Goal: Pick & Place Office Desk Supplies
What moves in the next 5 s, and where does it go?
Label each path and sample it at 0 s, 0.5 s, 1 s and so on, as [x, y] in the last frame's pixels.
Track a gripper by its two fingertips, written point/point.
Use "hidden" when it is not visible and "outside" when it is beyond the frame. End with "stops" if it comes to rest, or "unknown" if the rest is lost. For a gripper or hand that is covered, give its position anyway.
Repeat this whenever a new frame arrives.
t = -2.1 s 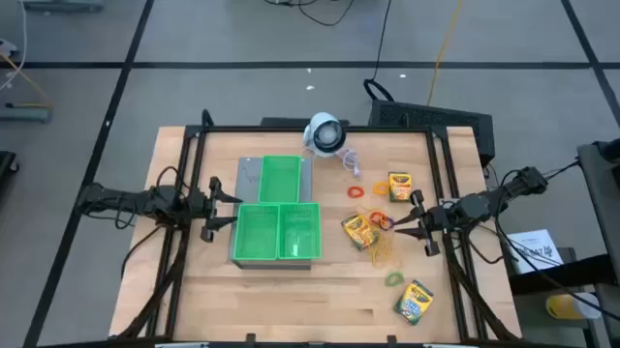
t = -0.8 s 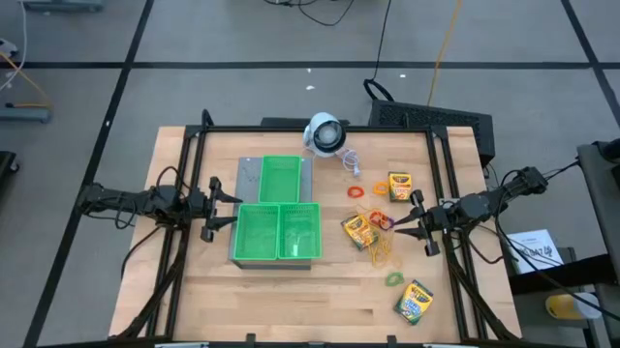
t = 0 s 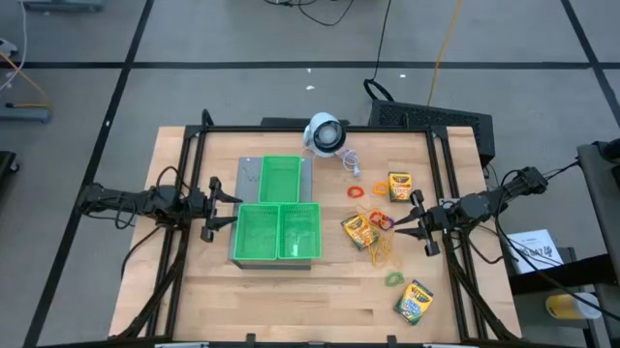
robot's right gripper: [392, 232]/[390, 228] [399, 225]/[397, 220] [395, 203]/[395, 197] [386, 171]/[397, 161] [387, 171]/[398, 165] [386, 177]/[396, 172] [391, 187]/[404, 181] [392, 186]/[410, 182] [393, 190]/[413, 188] [398, 192]/[418, 188] [390, 184]/[408, 178]

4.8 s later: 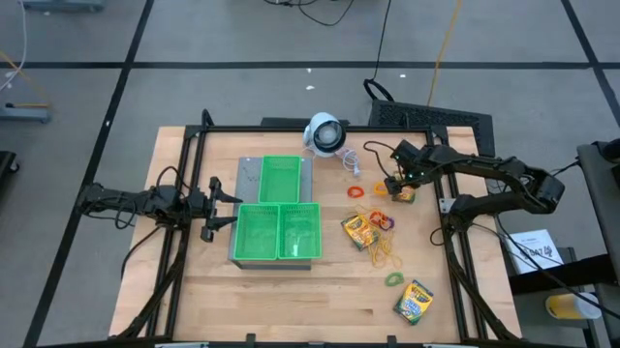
yellow and green crayon box: [404, 188] [399, 185] [394, 183] [390, 181] [385, 180] [382, 181] [378, 183] [375, 184] [373, 176] stops
orange coil hair tie: [382, 188] [378, 187] [375, 187] [371, 186] [366, 184] [362, 184] [359, 184] stops
robot's right gripper: [393, 187]/[411, 182] [394, 182]/[413, 177] [391, 183]/[410, 181] [380, 181]/[398, 180] [382, 188]/[399, 187] [383, 185]/[392, 184] [385, 181]/[389, 181] [382, 178]/[382, 178] [379, 167]/[379, 167] [380, 161]/[380, 161] [378, 159]/[378, 159]

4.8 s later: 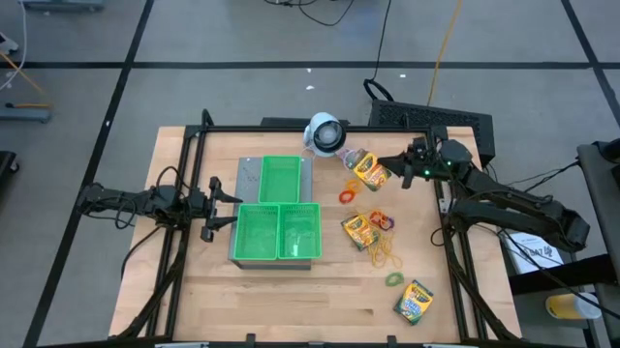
yellow and green crayon box: [371, 170] [374, 173] [377, 176] [377, 176] [375, 176] [372, 177] [373, 177] [370, 176] [361, 172] [352, 184] [349, 194]
robot's left gripper: [242, 203]/[240, 219] [242, 202]/[240, 218] [242, 202]/[240, 218] [242, 202]/[240, 218] [242, 202]/[240, 218] [242, 202]/[240, 218] [236, 186]/[235, 199] [233, 180]/[233, 193] [242, 172]/[245, 188] [273, 170]/[278, 188] [289, 164]/[294, 182]
robot's right gripper: [378, 159]/[378, 159] [377, 168]/[377, 168] [369, 170]/[369, 165] [366, 187]/[369, 173] [370, 189]/[371, 177] [373, 183]/[373, 183] [370, 181]/[370, 181] [369, 182]/[369, 182] [368, 176]/[368, 176] [366, 167]/[366, 167] [356, 190]/[356, 186]

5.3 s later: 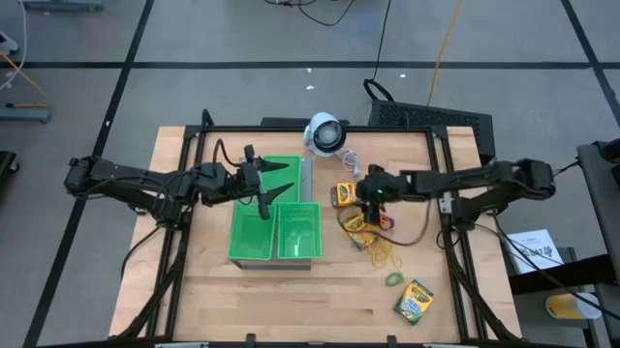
robot's right gripper: [355, 203]/[357, 189] [355, 200]/[355, 179] [349, 202]/[351, 184] [353, 201]/[352, 181] [364, 203]/[363, 192] [362, 200]/[362, 198] [357, 199]/[357, 199] [369, 205]/[369, 205] [364, 199]/[364, 199] [362, 187]/[362, 187] [359, 190]/[361, 186]

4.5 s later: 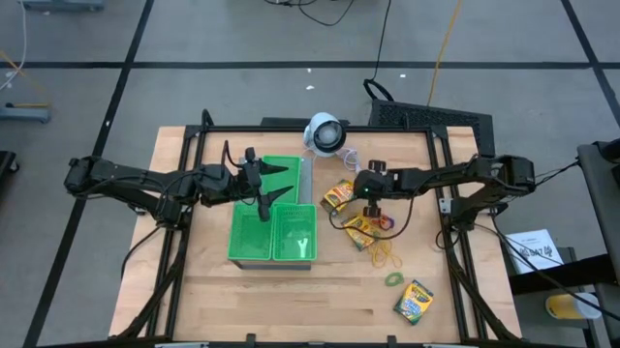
robot's right gripper: [362, 188]/[362, 188] [360, 188]/[361, 185] [357, 194]/[365, 189] [350, 194]/[359, 191] [345, 197]/[351, 194] [345, 200]/[350, 198] [348, 208]/[355, 205] [346, 213]/[355, 210] [346, 213]/[353, 211] [346, 209]/[347, 208] [340, 196]/[341, 195]

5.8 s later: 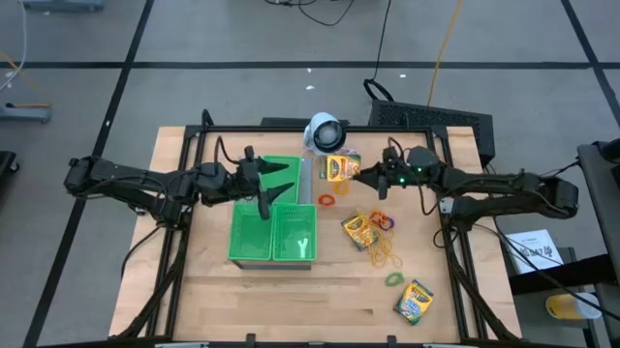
yellow and green crayon box: [340, 167] [344, 163] [343, 172] [342, 173] [343, 173] [343, 172] [342, 173] [320, 168] [289, 166] [287, 173] [282, 172]
robot's left gripper: [289, 166]/[294, 183] [305, 163]/[310, 176] [314, 163]/[318, 173] [325, 169]/[329, 180] [321, 168]/[323, 181] [321, 173]/[322, 179] [322, 173]/[322, 174] [311, 171]/[311, 171] [282, 160]/[282, 160] [274, 173]/[274, 173] [264, 167]/[264, 168]

